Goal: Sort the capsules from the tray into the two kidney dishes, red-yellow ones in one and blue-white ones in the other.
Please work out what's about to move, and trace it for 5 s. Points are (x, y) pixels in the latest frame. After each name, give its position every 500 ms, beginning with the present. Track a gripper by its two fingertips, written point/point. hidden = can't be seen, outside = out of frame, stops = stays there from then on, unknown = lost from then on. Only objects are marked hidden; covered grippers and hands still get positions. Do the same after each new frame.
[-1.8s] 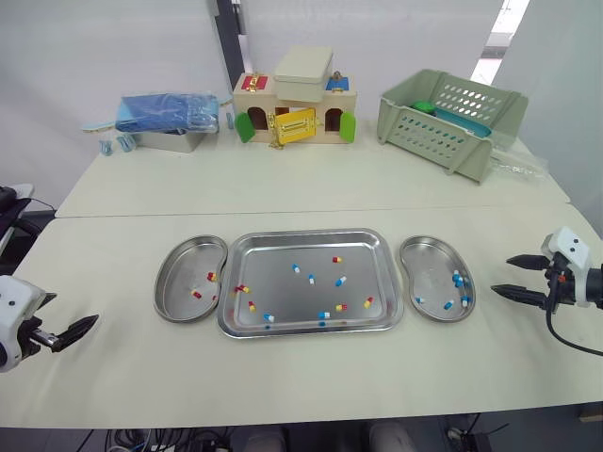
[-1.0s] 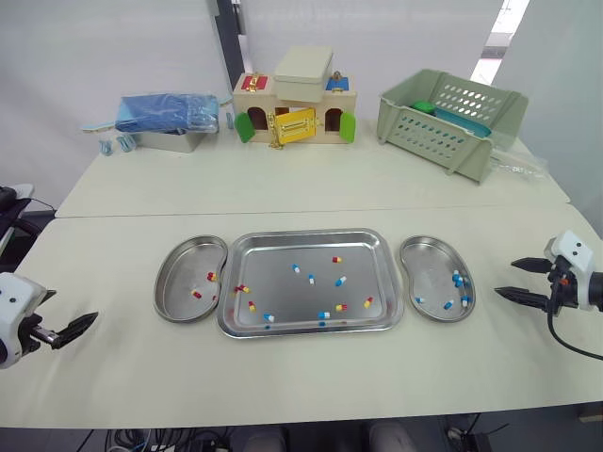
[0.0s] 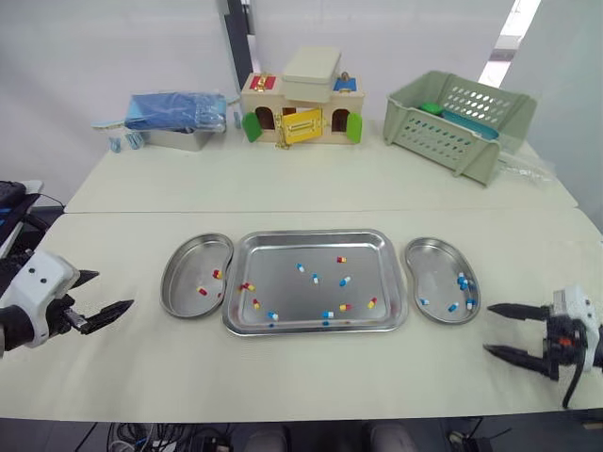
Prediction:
red-yellow capsule: (250, 286) (250, 286) (250, 286) (250, 286) (250, 286) (252, 287) (255, 283) (246, 275) (207, 273) (192, 276) (184, 277)
left gripper: (100, 273)/(135, 300) (189, 243)/(204, 282) (238, 252)/(234, 287) (260, 269)/(250, 296) (260, 278)/(253, 297) (259, 283)/(254, 293) (259, 280)/(256, 287) (248, 272)/(246, 278) (208, 269)/(208, 275) (194, 265)/(198, 282) (183, 263)/(193, 291)
right gripper: (486, 307)/(482, 346) (440, 342)/(436, 396) (425, 348)/(417, 403) (420, 348)/(407, 400) (417, 343)/(401, 394) (416, 337)/(397, 386) (412, 334)/(393, 384) (406, 336)/(389, 389) (399, 335)/(387, 392) (396, 330)/(385, 385) (407, 322)/(395, 374)

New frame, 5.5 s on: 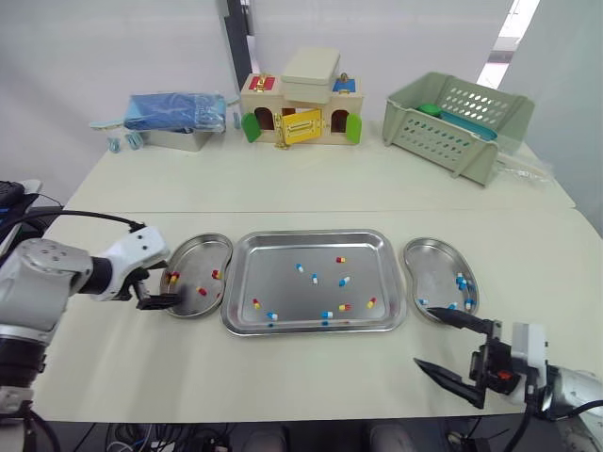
red-yellow capsule: (256, 304) (258, 303) (257, 303) (257, 303) (258, 302) (257, 304) (257, 304) (257, 304) (258, 304) (259, 304) (244, 299)
left gripper: (169, 265)/(184, 299) (49, 292)/(84, 320) (37, 293)/(73, 321) (71, 281)/(102, 313) (177, 257)/(189, 295) (246, 273)/(240, 306) (272, 283)/(260, 310) (270, 289)/(258, 311) (268, 295)/(257, 311) (264, 299)/(257, 308) (245, 295)/(243, 302)
right gripper: (426, 309)/(413, 358) (489, 309)/(476, 348) (503, 317)/(491, 356) (492, 329)/(483, 373) (439, 341)/(431, 394) (418, 339)/(404, 388) (408, 335)/(392, 383) (406, 331)/(388, 378) (403, 327)/(384, 373) (401, 325)/(381, 372) (398, 329)/(382, 379)

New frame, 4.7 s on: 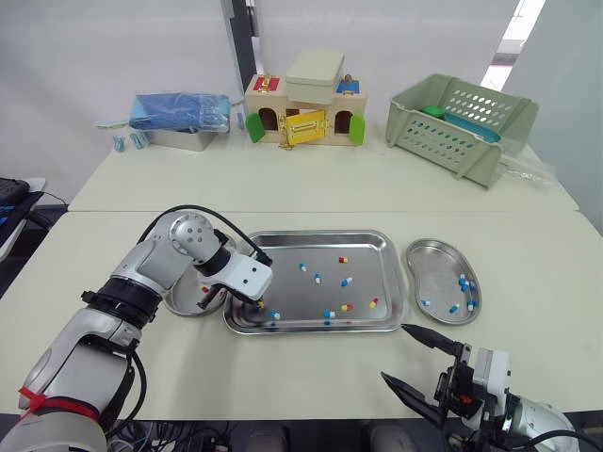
red-yellow capsule: (260, 303) (233, 295) (207, 288) (189, 297) (184, 299) (183, 299) (183, 299) (182, 300) (182, 301) (179, 304) (177, 305)
left gripper: (262, 300)/(258, 306) (234, 291)/(233, 299) (205, 282)/(207, 291) (191, 268)/(201, 293) (146, 270)/(169, 303) (72, 288)/(111, 315) (51, 305)/(96, 328) (93, 320)/(138, 346) (151, 335)/(194, 366) (199, 349)/(243, 386) (197, 350)/(242, 382)
right gripper: (400, 325)/(381, 372) (397, 332)/(383, 383) (393, 339)/(386, 395) (396, 340)/(391, 396) (444, 317)/(434, 364) (510, 281)/(491, 313) (518, 269)/(499, 296) (522, 259)/(504, 286) (523, 250)/(509, 278) (506, 239)/(500, 271) (351, 250)/(350, 292)

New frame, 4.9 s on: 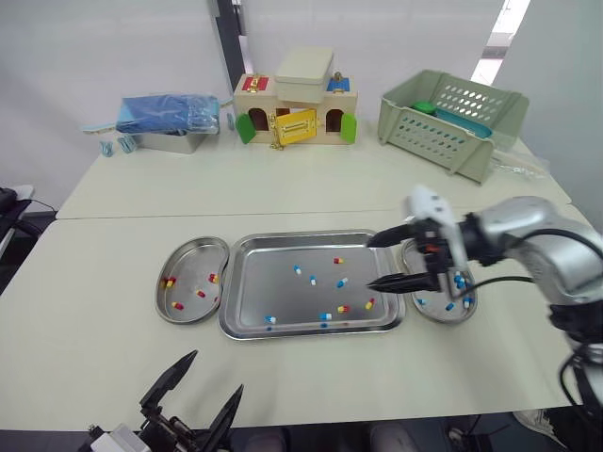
blue-white capsule: (270, 319) (270, 319) (270, 319) (270, 319) (270, 319) (270, 318) (269, 316) (341, 305) (412, 294) (431, 307) (431, 307)
left gripper: (198, 350)/(243, 383) (192, 347)/(239, 379) (191, 352)/(239, 382) (188, 351)/(236, 381) (188, 352)/(237, 381) (189, 351)/(238, 381) (189, 350)/(238, 380) (218, 348)/(257, 392) (247, 345)/(276, 404) (258, 344)/(284, 407) (237, 333)/(268, 386)
right gripper: (366, 245)/(366, 286) (294, 271)/(286, 314) (275, 293)/(269, 319) (267, 301)/(268, 318) (266, 308)/(268, 322) (267, 310)/(269, 320) (269, 312)/(269, 318) (341, 299)/(341, 307) (414, 287)/(412, 295) (448, 274)/(438, 299) (462, 259)/(449, 291)

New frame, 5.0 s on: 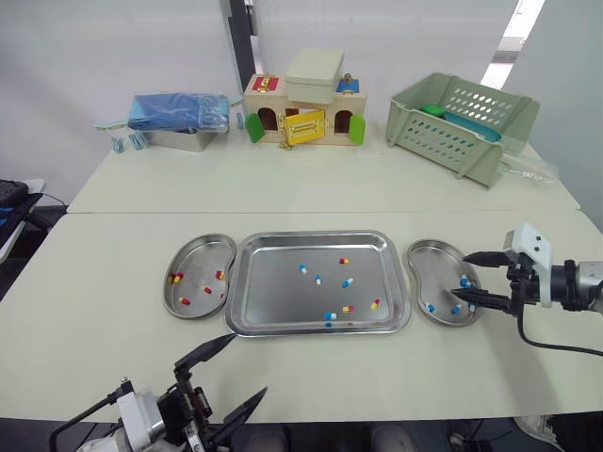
blue-white capsule: (302, 269) (302, 269) (302, 269) (303, 269) (302, 269) (300, 269) (298, 270) (301, 271) (374, 273) (434, 277) (429, 286)
left gripper: (237, 333)/(268, 386) (171, 339)/(211, 380) (174, 338)/(214, 380) (186, 331)/(229, 368) (191, 330)/(239, 359) (186, 337)/(238, 362) (189, 337)/(241, 363) (196, 338)/(245, 368) (236, 335)/(274, 382) (262, 337)/(291, 397) (264, 340)/(290, 401)
right gripper: (462, 259)/(449, 291) (517, 254)/(500, 279) (508, 256)/(496, 285) (400, 248)/(389, 280) (307, 250)/(296, 279) (295, 263)/(288, 285) (296, 265)/(292, 280) (298, 268)/(298, 275) (373, 271)/(373, 277) (435, 273)/(433, 279) (449, 268)/(440, 290)

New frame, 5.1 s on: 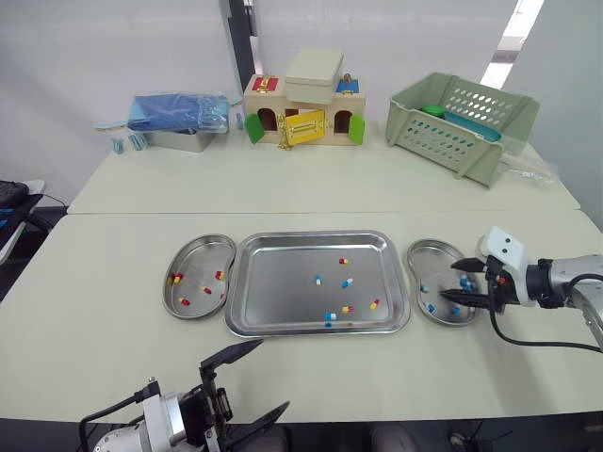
left gripper: (264, 340)/(290, 401) (222, 331)/(254, 381) (169, 336)/(206, 381) (172, 335)/(210, 380) (205, 332)/(244, 379) (212, 328)/(256, 363) (206, 337)/(255, 369) (207, 340)/(256, 373) (208, 341)/(256, 375) stops
right gripper: (450, 266)/(439, 293) (487, 255)/(473, 286) (527, 247)/(510, 272) (519, 247)/(503, 274) (403, 241)/(405, 282) (305, 250)/(307, 289) (308, 269)/(311, 295) (310, 272)/(313, 295) (311, 272)/(313, 291) (311, 273)/(312, 287) (311, 274)/(311, 284)

